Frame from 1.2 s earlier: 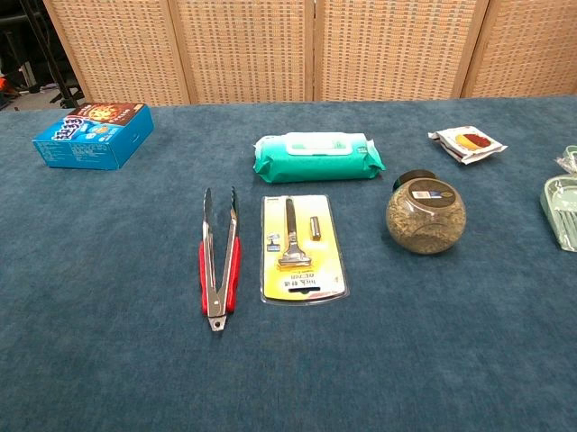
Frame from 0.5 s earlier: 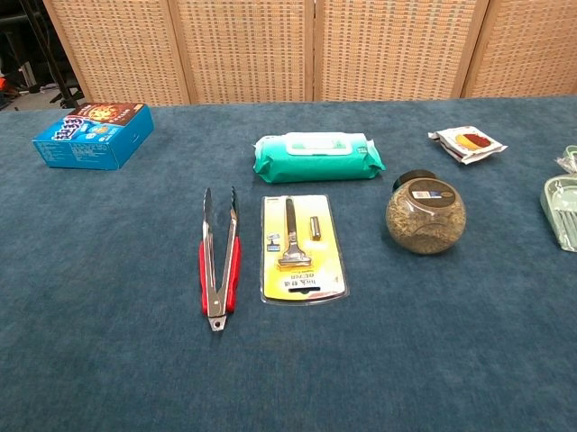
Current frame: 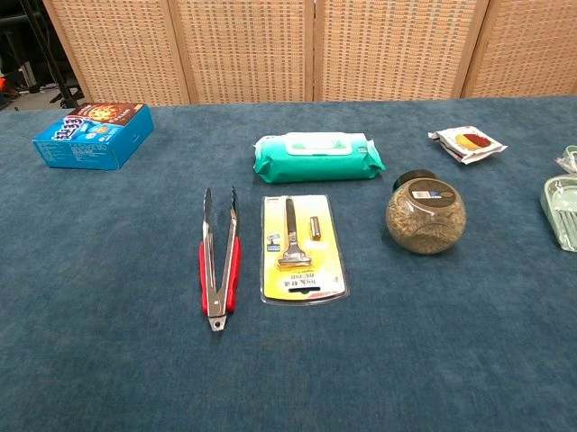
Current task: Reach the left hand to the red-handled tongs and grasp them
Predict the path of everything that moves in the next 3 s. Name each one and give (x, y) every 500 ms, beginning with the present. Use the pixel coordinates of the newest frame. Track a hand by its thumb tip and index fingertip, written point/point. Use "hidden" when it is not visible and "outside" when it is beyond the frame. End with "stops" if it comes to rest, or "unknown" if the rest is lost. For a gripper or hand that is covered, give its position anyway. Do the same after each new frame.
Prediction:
left robot hand: outside (16, 125)/(47, 83) (95, 162)/(164, 125) (159, 196)/(220, 173) (181, 217)/(234, 199) (200, 224)/(249, 206) (215, 227)/(262, 210)

